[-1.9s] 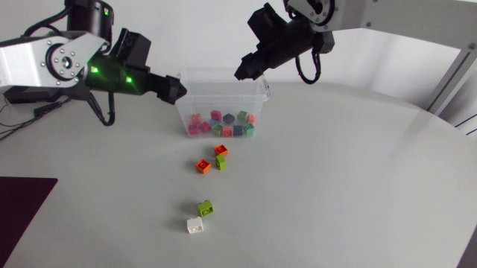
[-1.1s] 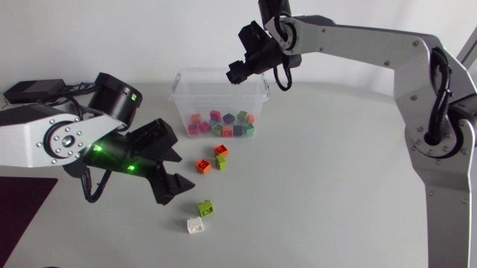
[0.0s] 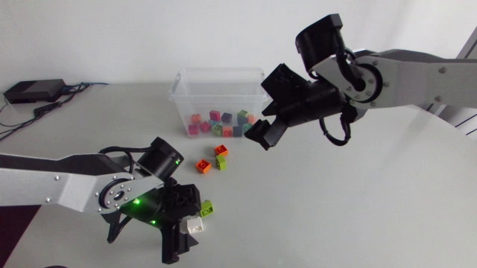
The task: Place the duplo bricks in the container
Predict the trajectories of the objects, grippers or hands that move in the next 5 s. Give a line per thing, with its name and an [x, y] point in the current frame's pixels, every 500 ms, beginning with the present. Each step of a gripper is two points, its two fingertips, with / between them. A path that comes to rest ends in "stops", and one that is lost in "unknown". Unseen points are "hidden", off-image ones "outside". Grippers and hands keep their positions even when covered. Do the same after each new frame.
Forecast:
white duplo brick: [195, 225] [189, 217] [168, 185] [159, 149] [151, 112] [174, 85] [199, 79] [211, 123] stops
lime green duplo brick: [206, 208] [206, 208] [206, 208] [208, 207] [209, 206] [226, 169] [241, 129] [245, 90] [233, 68] [231, 72] [234, 121]
robot's left gripper: [194, 218]/[196, 249] [190, 224]/[191, 232] [165, 185]/[168, 192] [150, 147]/[155, 152] [149, 120]/[154, 124] [174, 83]/[180, 85] [198, 71]/[204, 73] [197, 72]/[219, 78] [176, 106]/[198, 123] [183, 144]/[201, 163] [192, 163]/[209, 182]
robot's right gripper: [243, 140]/[263, 118] [230, 190]/[238, 158] [211, 225]/[209, 190] [209, 226]/[203, 197] [209, 215]/[208, 208] [229, 164]/[230, 157] [242, 138]/[244, 132] [242, 97]/[246, 92] [231, 74]/[236, 71] [227, 76]/[235, 73] [228, 78]/[250, 70]

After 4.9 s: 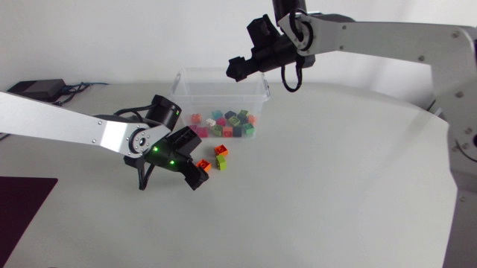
orange duplo brick: [203, 166] [204, 165] [192, 148] [181, 130] [175, 108] [168, 86] [183, 75] [204, 70] [217, 100] [227, 124] [227, 124]
lime green duplo brick: [221, 162] [221, 162] [221, 162] [221, 162] [221, 162] [222, 162] [241, 155] [253, 130] [253, 95] [251, 76] [237, 124]
robot's left gripper: [192, 163]/[208, 182] [196, 163]/[210, 178] [194, 164]/[200, 169] [175, 131]/[182, 137] [168, 112]/[176, 116] [165, 91]/[174, 94] [180, 81]/[189, 83] [196, 72]/[210, 75] [185, 93]/[208, 104] [199, 141]/[216, 157] [211, 142]/[227, 157]
robot's right gripper: [225, 77]/[247, 69] [238, 110]/[261, 100] [222, 152]/[246, 139] [208, 167]/[232, 155] [213, 166]/[230, 158] [218, 168]/[225, 165] [237, 160]/[243, 157] [248, 134]/[255, 132] [257, 84]/[264, 83] [244, 64]/[251, 63] [226, 76]/[245, 74]

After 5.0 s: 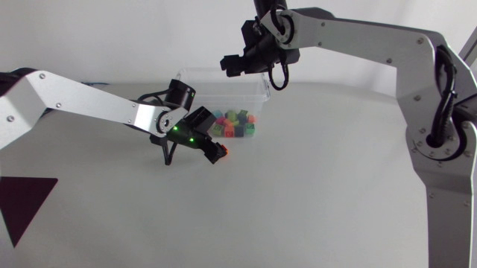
orange duplo brick: [221, 151] [220, 151] [220, 151] [212, 122] [213, 73] [206, 104] [202, 123] stops
robot's left gripper: [211, 142]/[227, 157] [215, 146]/[229, 160] [218, 152]/[223, 157] [210, 124]/[216, 130] [210, 74]/[218, 79] [205, 73]/[215, 77] [166, 52]/[193, 62] [105, 59]/[142, 71] [63, 82]/[109, 95] [53, 109]/[100, 121] [54, 142]/[99, 149]
robot's right gripper: [226, 76]/[245, 74] [232, 70]/[260, 66] [287, 70]/[317, 67] [344, 93]/[381, 88] [360, 126]/[401, 118] [370, 141]/[413, 131] [386, 143]/[434, 132] [390, 154]/[439, 143] [384, 159]/[433, 149] [375, 165]/[423, 155] [373, 167]/[418, 161]

